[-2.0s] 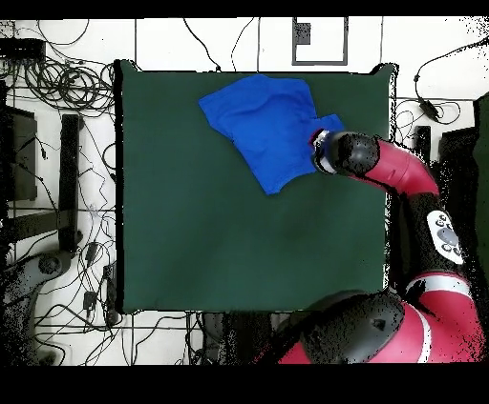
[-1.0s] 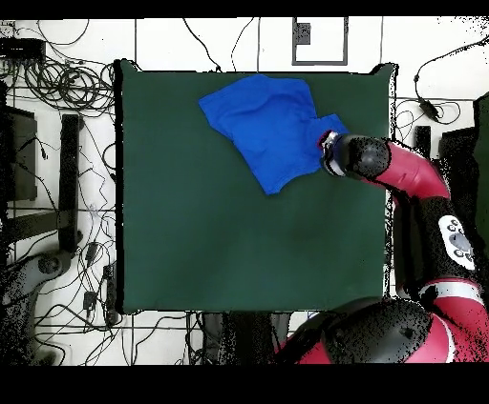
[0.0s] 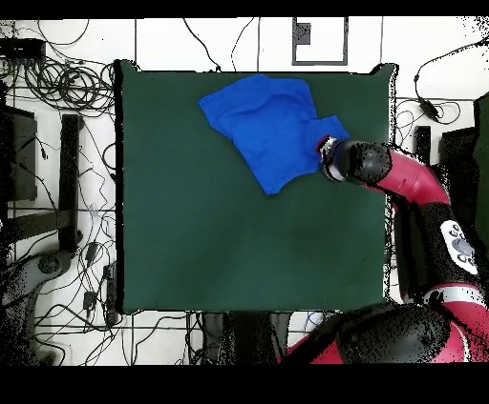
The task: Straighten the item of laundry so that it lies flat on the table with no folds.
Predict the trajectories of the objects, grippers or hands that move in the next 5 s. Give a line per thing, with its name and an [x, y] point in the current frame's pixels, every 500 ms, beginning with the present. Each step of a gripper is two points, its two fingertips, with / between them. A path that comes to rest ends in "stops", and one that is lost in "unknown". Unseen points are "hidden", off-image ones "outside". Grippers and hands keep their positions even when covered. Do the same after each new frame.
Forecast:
gripper: [323, 145]/[334, 154] [325, 148]/[334, 157] [325, 148]/[334, 157] [327, 151]/[336, 160] [332, 149]/[342, 158] [331, 153]/[341, 162] [330, 156]/[340, 165] [330, 155]/[341, 163] [336, 157]/[340, 160] stops

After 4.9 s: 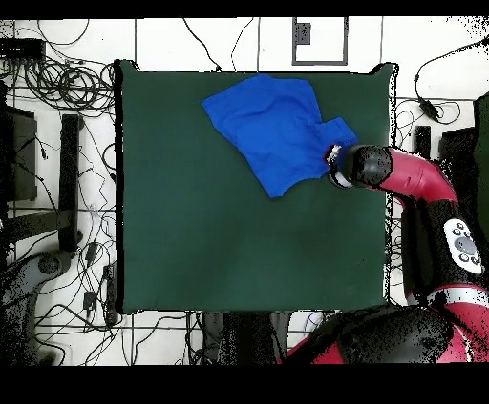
blue T-shirt: [278, 132] [278, 132] [278, 132] [279, 132] [281, 133] [284, 135] [285, 135] [286, 135] [287, 136] [287, 137] [288, 140]
gripper: [338, 159]/[338, 159] [338, 159]/[338, 159] [338, 159]/[338, 159] [339, 161]/[339, 161] [343, 162]/[343, 162] [350, 162]/[350, 162] [351, 161]/[351, 161] [352, 160]/[352, 160] [352, 164]/[352, 164] [346, 169]/[346, 169] [346, 177]/[346, 177]

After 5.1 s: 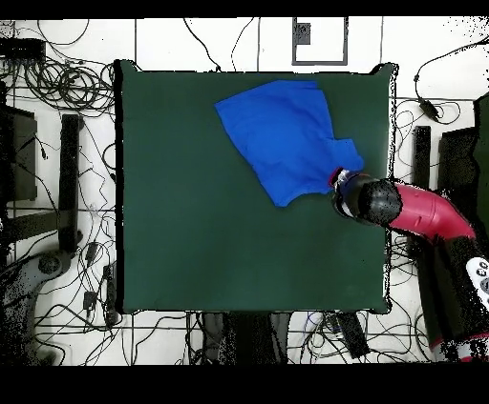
blue T-shirt: [289, 141] [290, 143] [292, 145] [293, 148] [311, 159] [325, 164] [328, 164] stops
gripper: [346, 178]/[346, 178] [348, 183]/[348, 183] [343, 186]/[343, 186] [346, 192]/[346, 192] [371, 199]/[371, 199] [392, 195]/[392, 195] [392, 187]/[392, 187] [389, 185]/[389, 185] [391, 182]/[391, 182] [392, 180]/[397, 186] [390, 181]/[398, 190]

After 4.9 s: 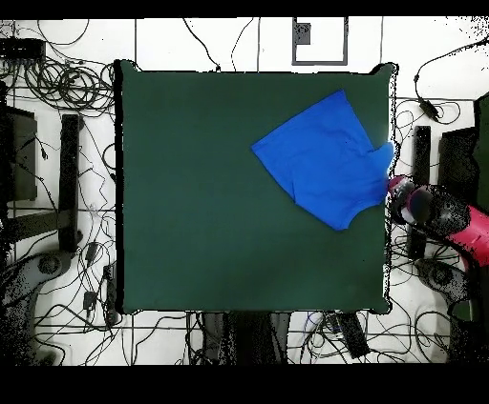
gripper: [390, 181]/[399, 191] [389, 181]/[397, 190] [389, 180]/[398, 190] [391, 178]/[400, 187] [390, 164]/[401, 173] [390, 147]/[402, 156] [386, 143]/[397, 152] [370, 140]/[383, 149] [355, 136]/[367, 144] [346, 135]/[359, 143] [336, 146]/[348, 154]

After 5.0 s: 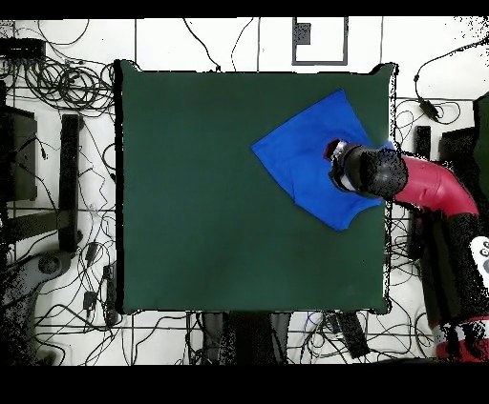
gripper: [336, 146]/[348, 154] [328, 161]/[339, 169] [332, 167]/[343, 176] [330, 171]/[340, 178] [326, 171]/[337, 179] [325, 174]/[337, 181] [324, 180]/[336, 186] [323, 184]/[335, 191] [325, 193]/[337, 200] [319, 204]/[332, 211] [312, 209]/[326, 215]

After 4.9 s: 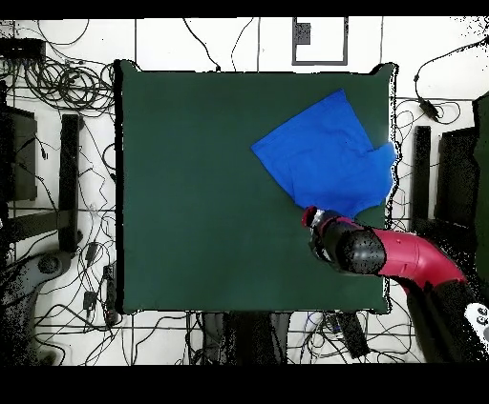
gripper: [313, 209]/[326, 215] [314, 211]/[327, 217] [326, 210]/[339, 214] [330, 217]/[344, 216] [311, 219]/[324, 215] [294, 217]/[306, 212] [292, 214]/[303, 209] [292, 214]/[304, 209] [292, 214]/[304, 209] [293, 213]/[304, 208] [300, 208]/[300, 208]

